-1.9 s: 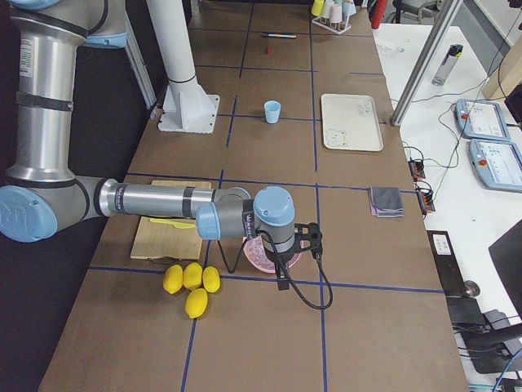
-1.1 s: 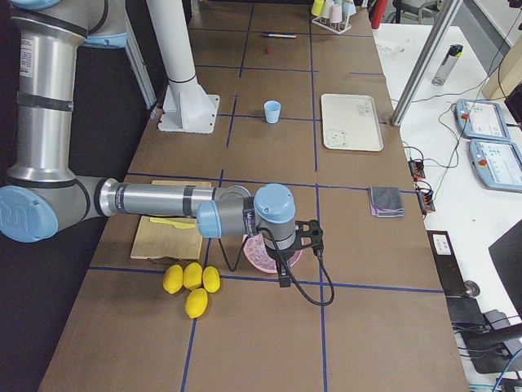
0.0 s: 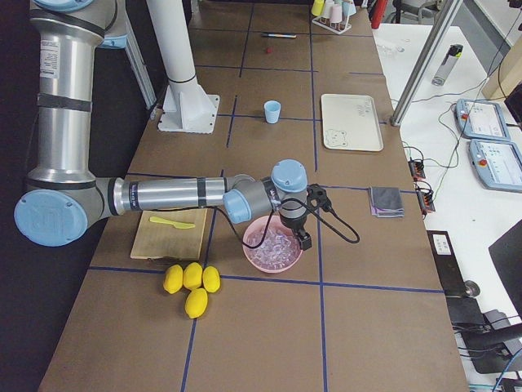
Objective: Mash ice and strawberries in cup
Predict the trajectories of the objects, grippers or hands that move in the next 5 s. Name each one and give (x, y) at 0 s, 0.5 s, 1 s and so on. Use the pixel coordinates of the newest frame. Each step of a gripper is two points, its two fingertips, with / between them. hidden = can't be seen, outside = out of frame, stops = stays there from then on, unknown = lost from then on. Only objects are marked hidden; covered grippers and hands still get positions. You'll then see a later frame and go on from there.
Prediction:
clear ice cube: (292, 245) (292, 245) (292, 245) (292, 245) (292, 245) (292, 245) (292, 245) (293, 244) (297, 242) (301, 240) (305, 220)
robot's right gripper: (287, 225)/(302, 246) (281, 229)/(299, 246) (277, 229)/(295, 246) (274, 232)/(292, 249) (273, 233)/(290, 250) (274, 231)/(290, 248) (273, 231)/(289, 247) (275, 234)/(286, 245) (278, 235)/(284, 241) (287, 233)/(292, 239) (298, 216)/(301, 223)

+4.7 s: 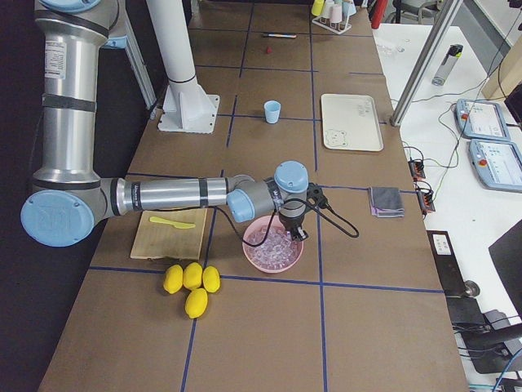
clear ice cube: (303, 239) (306, 205) (308, 172) (297, 146) (285, 119) (280, 111) (276, 105) hidden hidden hidden hidden
robot's right gripper: (291, 229)/(296, 236) (301, 202)/(303, 210) (304, 162)/(306, 169) (298, 129)/(299, 135) (287, 115)/(287, 120) (279, 102)/(279, 106) (277, 98)/(277, 102) (275, 100)/(274, 104) (274, 96)/(273, 105) (274, 91)/(273, 104) (280, 103)/(281, 117)

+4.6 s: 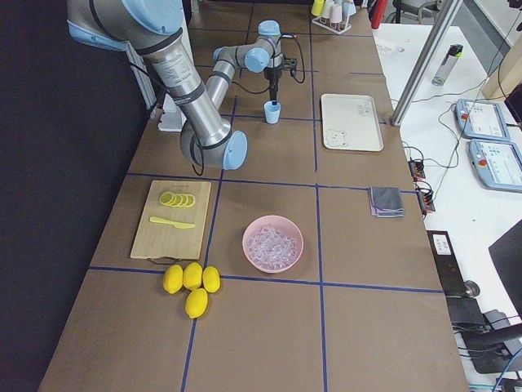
robot's right gripper: (275, 92)/(274, 104) (280, 108)/(282, 122) (280, 143)/(286, 159) (272, 181)/(277, 200) (264, 209)/(267, 231) (264, 225)/(266, 248) (266, 236)/(267, 258) (267, 234)/(268, 255) (266, 235)/(267, 255) (266, 241)/(267, 249) (268, 232)/(269, 239)

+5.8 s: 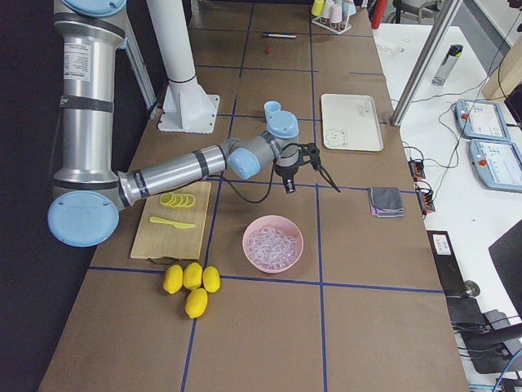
clear ice cube: (290, 193) (298, 153) (291, 133) (282, 116) (273, 101) hidden hidden hidden hidden hidden hidden
robot's right gripper: (291, 180)/(292, 186) (294, 135)/(296, 140) (285, 108)/(285, 113) (277, 99)/(276, 104) (274, 98)/(273, 102) (273, 95)/(271, 105) (276, 93)/(274, 105) (283, 105)/(282, 119) (285, 137)/(289, 154) (281, 175)/(288, 195) (271, 206)/(281, 228)

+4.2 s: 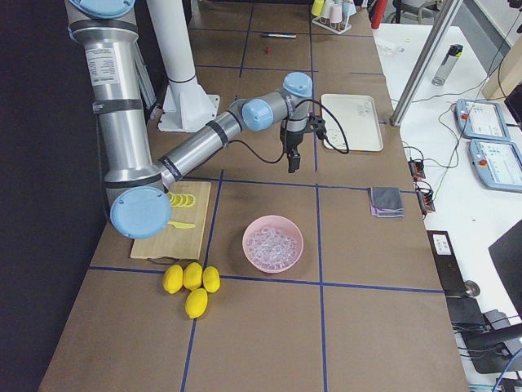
clear ice cube: (282, 256) (282, 256) (282, 256) (282, 256) (282, 256) (282, 256) (282, 255) (282, 252) (286, 220) (292, 179) (298, 138)
robot's right gripper: (286, 149)/(291, 167) (276, 186)/(285, 207) (271, 215)/(281, 238) (273, 232)/(282, 255) (275, 233)/(283, 256) (274, 236)/(282, 257) (272, 240)/(279, 259) (274, 246)/(276, 252) (284, 225)/(285, 232) (299, 176)/(300, 182) (296, 132)/(297, 137)

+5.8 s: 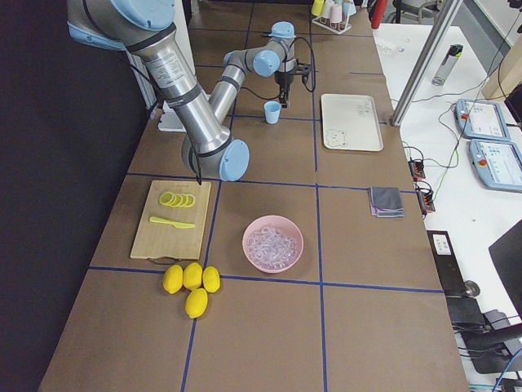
clear ice cube: (285, 107) (275, 101) hidden hidden hidden hidden hidden hidden hidden hidden hidden
robot's right gripper: (280, 99)/(279, 103) (275, 98)/(274, 101) (273, 97)/(270, 104) (279, 92)/(275, 104) (302, 99)/(300, 113) (318, 137)/(322, 154) (306, 186)/(315, 208) (284, 229)/(291, 255) (269, 262)/(272, 292) (271, 264)/(274, 294) (272, 263)/(276, 292)

